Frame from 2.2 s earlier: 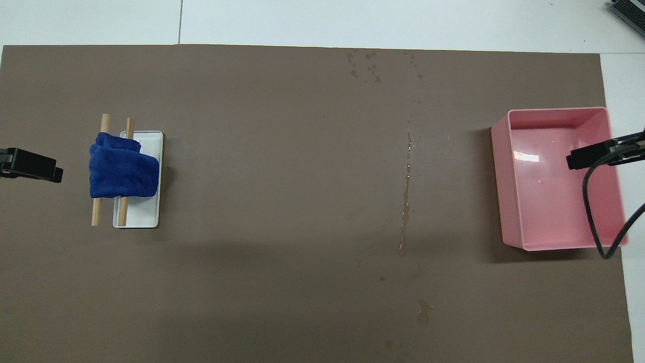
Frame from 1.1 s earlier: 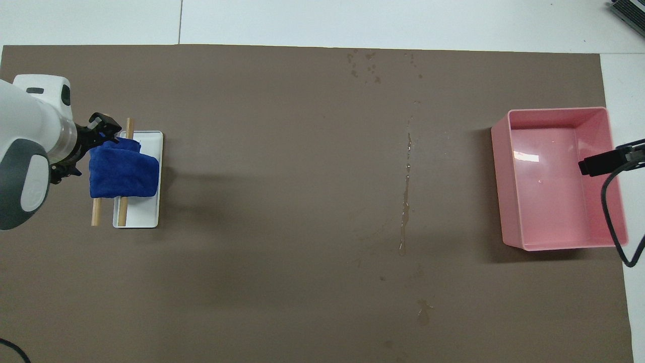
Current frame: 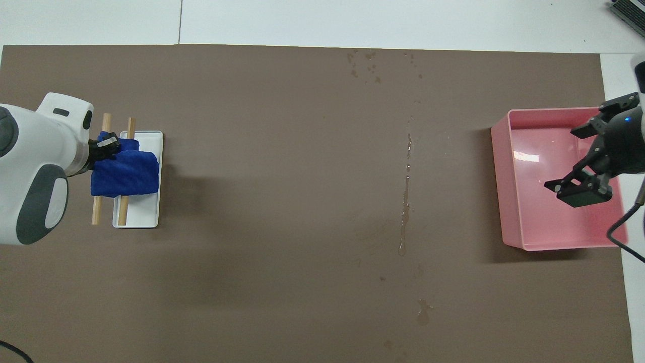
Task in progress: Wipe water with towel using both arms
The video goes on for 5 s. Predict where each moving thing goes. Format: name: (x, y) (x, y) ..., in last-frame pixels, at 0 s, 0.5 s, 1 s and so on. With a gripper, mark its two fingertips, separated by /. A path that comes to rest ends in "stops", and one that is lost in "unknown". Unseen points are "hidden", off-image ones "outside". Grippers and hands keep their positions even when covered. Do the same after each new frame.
blue towel: (125, 169) (124, 167) (117, 172) (169, 178) (224, 173) (259, 185) (289, 210) (294, 215) (291, 212) (300, 208) (346, 193)
robot's left gripper: (110, 153)/(90, 163) (100, 156)/(94, 159) (98, 154)/(91, 157) (143, 165)/(140, 171) (194, 161)/(195, 168) (239, 172)/(239, 180) (271, 209)/(270, 216) (280, 221)/(280, 228) (279, 218)/(279, 226) (275, 213)/(275, 227) (220, 155)/(208, 206)
robot's right gripper: (576, 136)/(551, 185) (528, 136)/(506, 185) (452, 155)/(431, 202) (410, 167)/(384, 210) (361, 195)/(330, 235) (330, 214)/(294, 253) (321, 195)/(287, 235) (318, 195)/(287, 231) (304, 211)/(296, 218) (309, 210)/(304, 214) (369, 183)/(364, 188)

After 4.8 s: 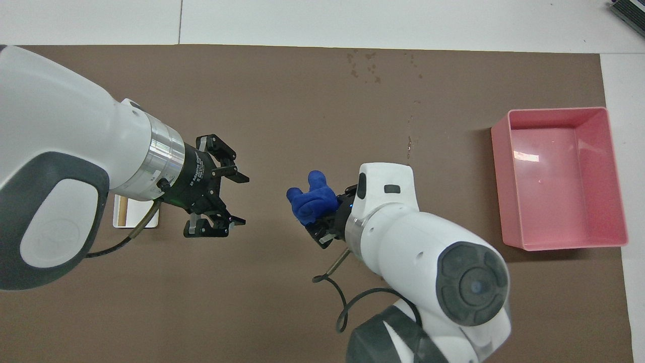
blue towel: (313, 202) (393, 181) (407, 182) (404, 180) (403, 179) (402, 177) (392, 194) (381, 215) (372, 225) (387, 213) (409, 188)
robot's left gripper: (242, 182)/(239, 218) (183, 130)/(158, 176) (168, 135)/(123, 161) (119, 153)/(65, 161) (83, 160)/(26, 159) (75, 170)/(15, 168) (80, 166)/(22, 164) stops
robot's right gripper: (332, 200)/(327, 204) (415, 175)/(412, 179) (425, 177)/(422, 182) (421, 173)/(419, 178) (417, 169)/(415, 173) (415, 173)/(415, 173) (408, 188)/(408, 188) (392, 215)/(392, 215) (379, 230)/(379, 230) (385, 220)/(385, 220) (423, 180)/(423, 180)

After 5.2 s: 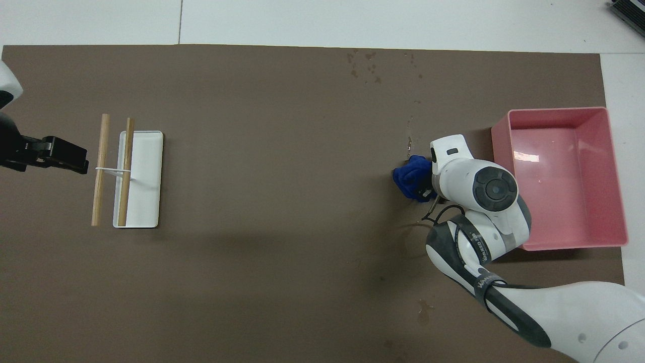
blue towel: (414, 178) (414, 168) (414, 160) (415, 161) (415, 162) (415, 162) (384, 194) (370, 208) stops
robot's right gripper: (426, 170)/(426, 170) (423, 153)/(423, 153) (423, 156)/(423, 156) (422, 159)/(422, 159) (422, 159)/(422, 159) (422, 159)/(422, 159) (398, 188)/(398, 188) (378, 210)/(378, 210) stops

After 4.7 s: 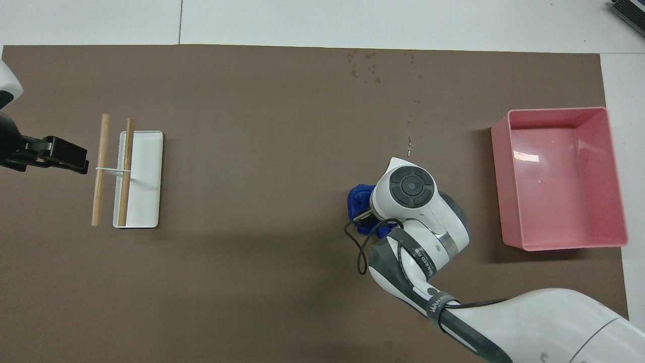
blue towel: (371, 210) (374, 214) (376, 215) (378, 217) (382, 219) (388, 223) (378, 233) (368, 243) (398, 230) (431, 210) (456, 191)
robot's right gripper: (379, 211)/(379, 211) (383, 214)/(383, 214) (386, 216)/(386, 216) (390, 220)/(390, 220) (396, 219)/(396, 219) (398, 223)/(398, 223) (390, 237)/(390, 237) (373, 249)/(373, 249) (413, 229)/(413, 229) (444, 212)/(444, 212) (469, 197)/(469, 197)

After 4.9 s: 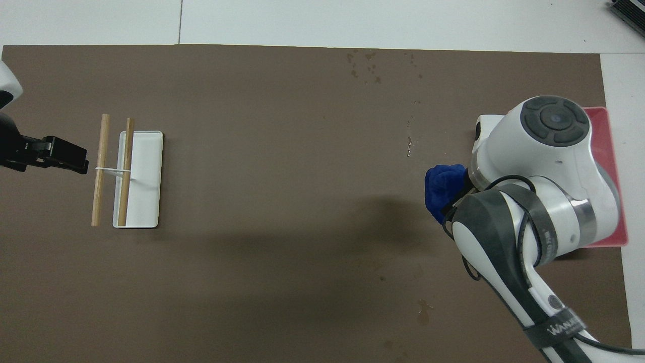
blue towel: (448, 193) (510, 176) (537, 160) (547, 164) (544, 173) stops
robot's right gripper: (465, 199)/(465, 199) (528, 180)/(528, 180) (551, 162)/(551, 162) (560, 163)/(560, 163) (555, 171)/(555, 171) (561, 162)/(554, 179) (575, 139)/(557, 175) (577, 153)/(543, 189) (572, 169)/(527, 200) (570, 184)/(519, 207) (585, 180)/(535, 199)

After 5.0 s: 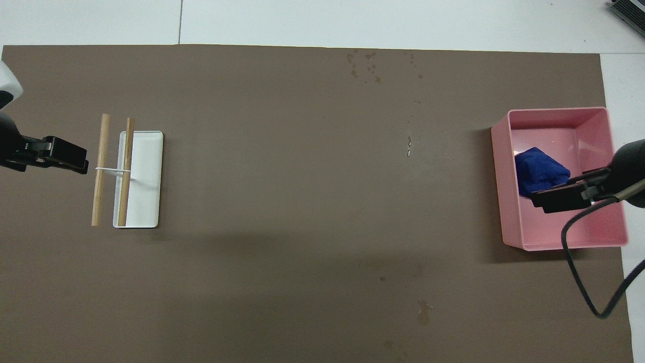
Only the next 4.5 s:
robot's left gripper: (80, 166)/(22, 164) (80, 166)/(22, 164) (80, 166)/(22, 164) (80, 166)/(22, 164) (80, 166)/(22, 164) (80, 166)/(22, 164) (80, 166)/(22, 164) (80, 166)/(22, 164) (80, 166)/(22, 164) (85, 155)/(27, 152)
robot's right gripper: (585, 179)/(535, 199) (578, 163)/(528, 182) (570, 160)/(521, 176) (571, 165)/(522, 180) (583, 160)/(533, 173) (582, 159)/(532, 173) (590, 158)/(539, 172) stops

